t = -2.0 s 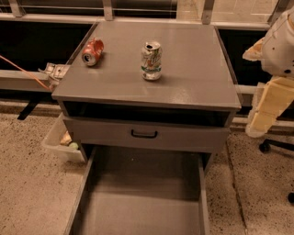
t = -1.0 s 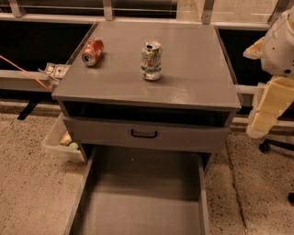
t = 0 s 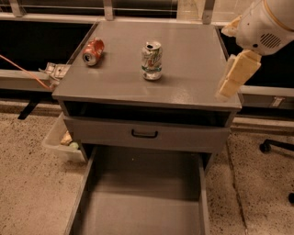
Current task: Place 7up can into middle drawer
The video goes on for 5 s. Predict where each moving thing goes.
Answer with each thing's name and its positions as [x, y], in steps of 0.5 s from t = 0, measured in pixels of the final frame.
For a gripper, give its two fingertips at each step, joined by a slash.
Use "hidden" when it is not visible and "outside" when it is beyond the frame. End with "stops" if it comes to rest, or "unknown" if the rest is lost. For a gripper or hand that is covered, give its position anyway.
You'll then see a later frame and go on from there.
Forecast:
robot gripper with yellow fingers: [222, 97]/[223, 31] [209, 94]/[213, 33] [197, 90]/[203, 34] [192, 82]/[198, 28] [188, 74]/[194, 22] [184, 69]/[190, 19] [179, 70]/[189, 21] [170, 73]/[183, 29] [161, 72]/[176, 32] [155, 70]/[170, 34] [149, 70]/[164, 36]

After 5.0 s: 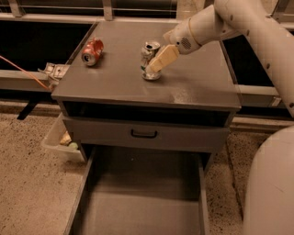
silver and green 7up can: [152, 61] [152, 61] [151, 61] [150, 61] [148, 61] [146, 67] [144, 77] [141, 87] [139, 95] [140, 111] [142, 130]
robot gripper with yellow fingers: [149, 70]/[164, 36] [144, 70]/[156, 40] [141, 68]/[152, 43] [141, 66]/[149, 44] [140, 63]/[147, 46] [138, 69]/[145, 52] [136, 80]/[142, 61] [132, 92]/[138, 70] [130, 102]/[136, 77] [130, 119]/[136, 93] [132, 138]/[138, 114]

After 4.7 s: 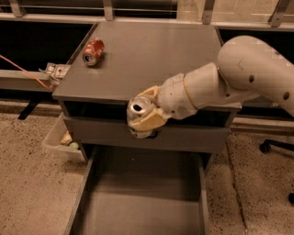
silver and green 7up can: [141, 117] [142, 137] [141, 148] [138, 154] [138, 168] [139, 175] [141, 176] [144, 177] [146, 180] [145, 180] [146, 183]
robot gripper with yellow fingers: [130, 124]/[136, 99] [133, 145]/[138, 122] [132, 155]/[137, 133] [129, 161]/[135, 139] [129, 177]/[135, 153] [130, 185]/[136, 161] [133, 186]/[138, 163] [137, 186]/[140, 164] [139, 189]/[142, 169] [139, 188]/[142, 169] [139, 191]/[143, 172]

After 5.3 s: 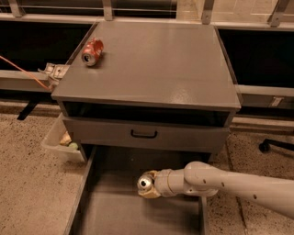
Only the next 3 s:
robot gripper with yellow fingers: [140, 194]/[143, 175] [141, 195]/[144, 176] [141, 195]/[144, 177] [140, 196]/[145, 176] [140, 196]/[145, 176] [144, 204]/[149, 170] [147, 209]/[155, 165]

